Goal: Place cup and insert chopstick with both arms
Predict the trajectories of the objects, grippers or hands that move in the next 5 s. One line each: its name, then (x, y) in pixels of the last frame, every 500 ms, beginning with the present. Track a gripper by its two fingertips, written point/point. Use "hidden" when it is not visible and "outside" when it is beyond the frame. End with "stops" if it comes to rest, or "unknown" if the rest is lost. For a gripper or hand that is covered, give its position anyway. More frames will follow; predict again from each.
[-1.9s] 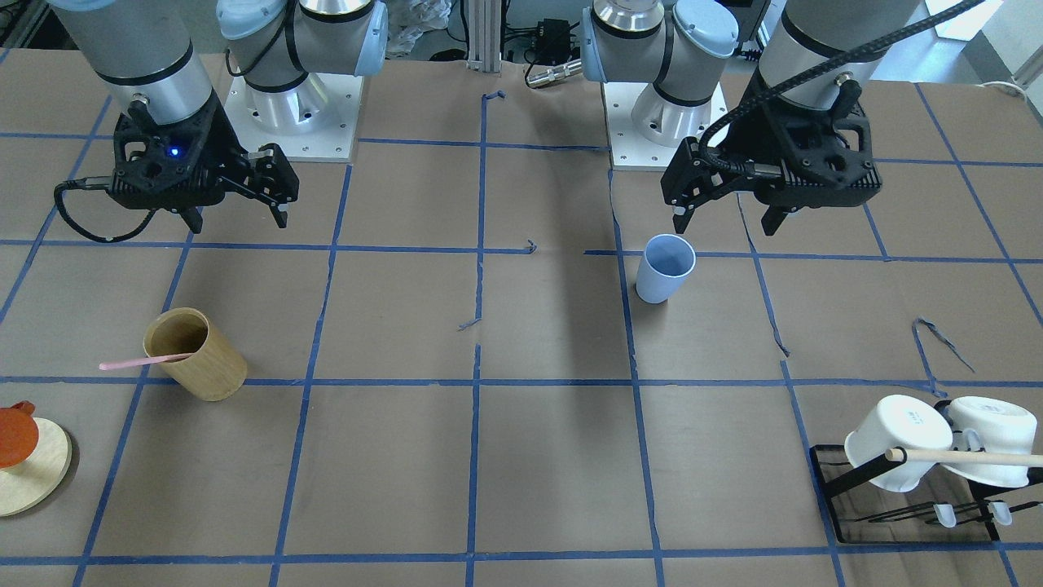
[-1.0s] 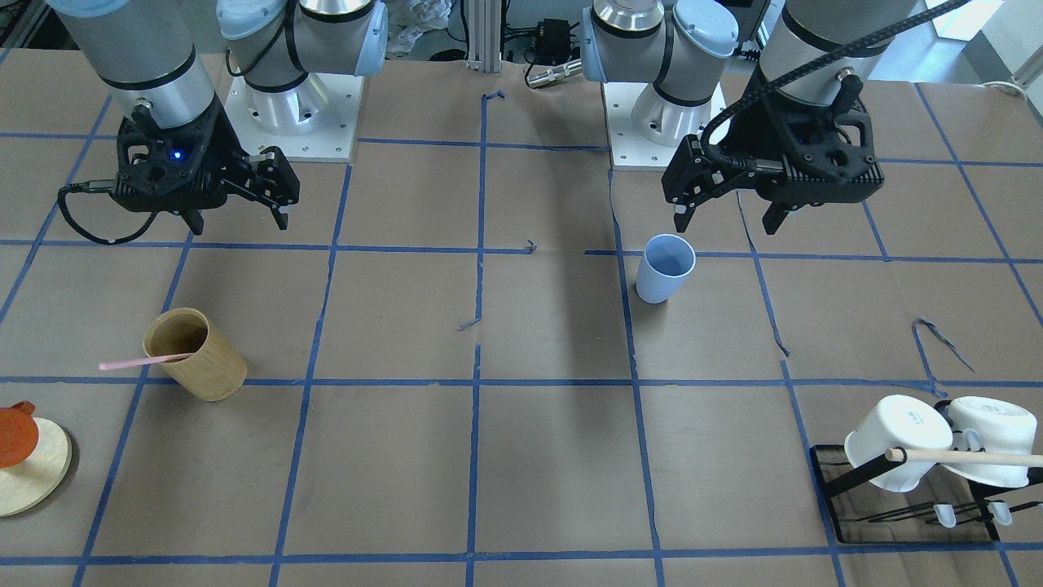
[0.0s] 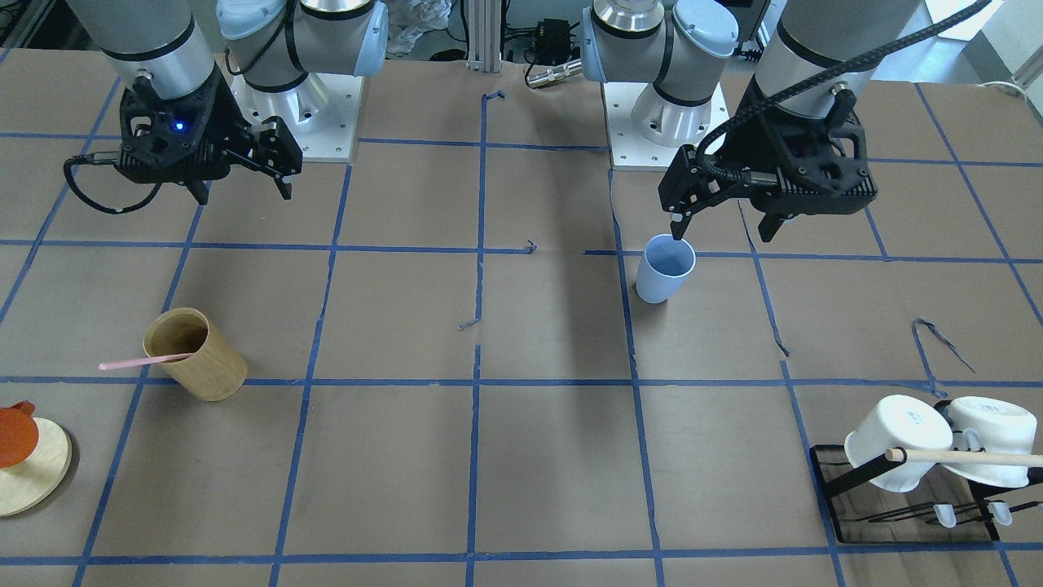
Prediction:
light blue cup: (663, 269) (663, 269) (663, 269) (663, 269) (663, 269) (663, 269) (663, 269) (663, 269) (663, 269) (656, 269) (607, 272)
robot's left gripper: (757, 236)/(677, 235) (755, 237)/(676, 236) (752, 239)/(674, 239) (740, 245)/(670, 245) (733, 242)/(671, 240) (731, 237)/(675, 234) (735, 246)/(684, 247) (719, 252)/(669, 256) (706, 256)/(658, 259) (687, 263)/(674, 264) (671, 271)/(668, 271)
robot's right gripper: (288, 198)/(212, 203) (297, 179)/(223, 185) (293, 170)/(218, 177) (289, 177)/(213, 181) (243, 234)/(163, 230) (149, 315)/(70, 300) (149, 368)/(80, 351) (140, 388)/(90, 376) (130, 389)/(108, 384) (130, 389)/(118, 387) (126, 390)/(119, 388)

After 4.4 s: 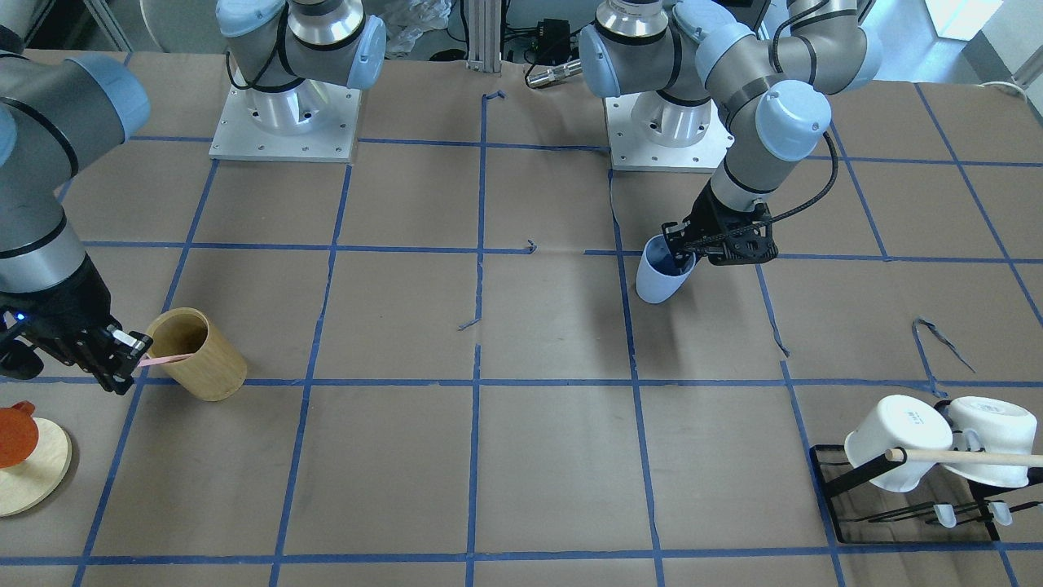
light blue cup: (663, 269) (614, 271) (564, 274) (518, 276) (494, 277) (485, 278) stops
pink chopstick: (158, 359) (152, 357) (147, 355) (136, 351) (94, 331) (164, 318) (227, 306) (325, 281) (424, 256) (462, 240) (477, 238)
robot's left gripper: (688, 263)/(672, 263) (679, 271)/(676, 271) (590, 266)/(588, 266) (530, 267)/(527, 268) (516, 266)/(514, 266) (504, 267)/(501, 268) (520, 263)/(485, 268) (607, 253)/(542, 254) (720, 247)/(645, 240) stops
robot's right gripper: (131, 390)/(117, 386) (126, 389)/(120, 388) (107, 390)/(100, 389) (73, 374)/(65, 372) (25, 356)/(16, 354) (88, 336)/(78, 335) (170, 324)/(160, 323) (258, 304)/(248, 304) (412, 258)/(403, 258) (472, 232)/(465, 232) (486, 230)/(479, 230)

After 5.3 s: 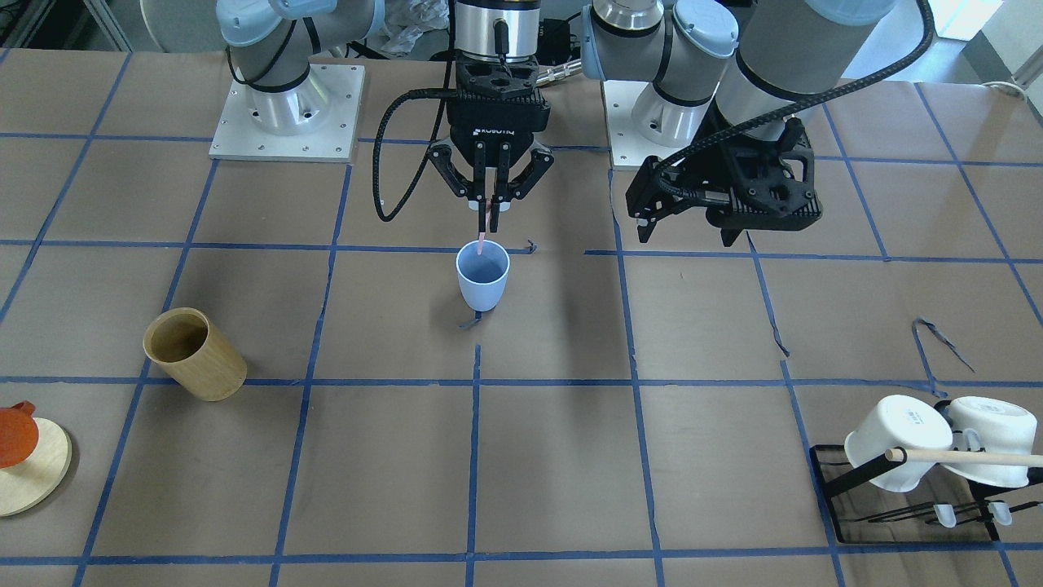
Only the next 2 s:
pink chopstick: (482, 238) (483, 264) (484, 282) stops
robot's right gripper: (491, 230)/(483, 230) (491, 231)/(483, 231) (514, 225)/(452, 223) (452, 241)/(365, 232) (332, 242)/(243, 227)

